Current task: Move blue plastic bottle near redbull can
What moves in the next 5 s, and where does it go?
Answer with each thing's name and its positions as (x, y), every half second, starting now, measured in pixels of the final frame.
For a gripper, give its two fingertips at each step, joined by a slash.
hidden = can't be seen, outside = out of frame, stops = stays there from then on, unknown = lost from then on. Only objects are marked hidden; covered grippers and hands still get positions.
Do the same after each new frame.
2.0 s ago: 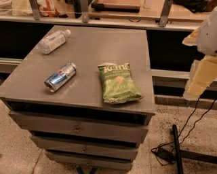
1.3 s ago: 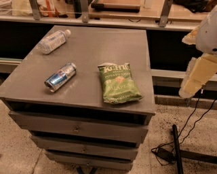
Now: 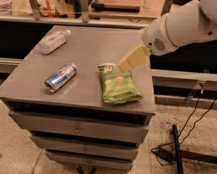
robot gripper: (118, 70)/(140, 32) (118, 70)/(140, 32) (106, 67)/(128, 32) (96, 61)/(118, 30) (82, 55)/(105, 28) (70, 52)/(94, 27) (63, 49)/(85, 27) (58, 48)/(78, 28) (56, 48)/(75, 28) (54, 47)/(72, 28) (52, 46)/(69, 28)

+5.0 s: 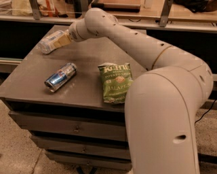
clear plastic bottle with blue label: (54, 42) (54, 42) (54, 42) (54, 42) (54, 42) (54, 42) (53, 42) (55, 41) (56, 40) (64, 39) (72, 37)
robot gripper: (52, 46)/(69, 28) (47, 44)/(65, 26) (43, 44)/(61, 25) (41, 45)/(57, 25) (38, 45)/(54, 26) (38, 46)/(53, 28) (38, 48)/(49, 32) (40, 47)/(49, 32) (43, 47)/(49, 32) (52, 44)/(57, 31) (61, 42)/(65, 30)

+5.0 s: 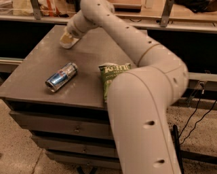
clear plastic bottle with blue label: (72, 37) (79, 35) (80, 37) (79, 41) (79, 43) (79, 43) (79, 43) (79, 43) (79, 43) (79, 43) (82, 41)
robot gripper: (61, 42)/(65, 30) (68, 32)/(72, 24) (69, 30)/(75, 19) (68, 31)/(77, 15) (62, 31)/(76, 14) (59, 36)/(74, 20) (57, 37)/(74, 22) (57, 35)/(74, 24) (58, 36)/(76, 27) (63, 40)/(77, 31) (71, 43)/(83, 38)

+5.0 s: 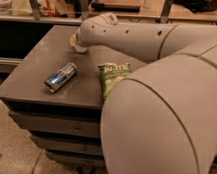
clear plastic bottle with blue label: (82, 41) (85, 39) (99, 33) (98, 36) (105, 39) (111, 40) (111, 40) (105, 43) (98, 46) (96, 47) (95, 48)
robot gripper: (71, 43)/(83, 38) (75, 41)/(87, 36) (89, 35)/(101, 31) (93, 37)/(101, 32) (105, 39)/(110, 33) (117, 39)/(119, 32) (120, 38)/(120, 28) (115, 40)/(112, 30) (111, 42)/(105, 31) (106, 43)/(102, 32) (103, 45)/(102, 34)

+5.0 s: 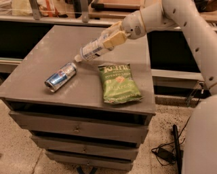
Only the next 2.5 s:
clear plastic bottle with blue label: (95, 48) (91, 53) (93, 57) stops
robot gripper: (103, 45)/(102, 34) (98, 54)/(100, 39) (95, 66)/(102, 39) (96, 65)/(107, 38) (103, 58)/(118, 31) (110, 51)/(129, 24)

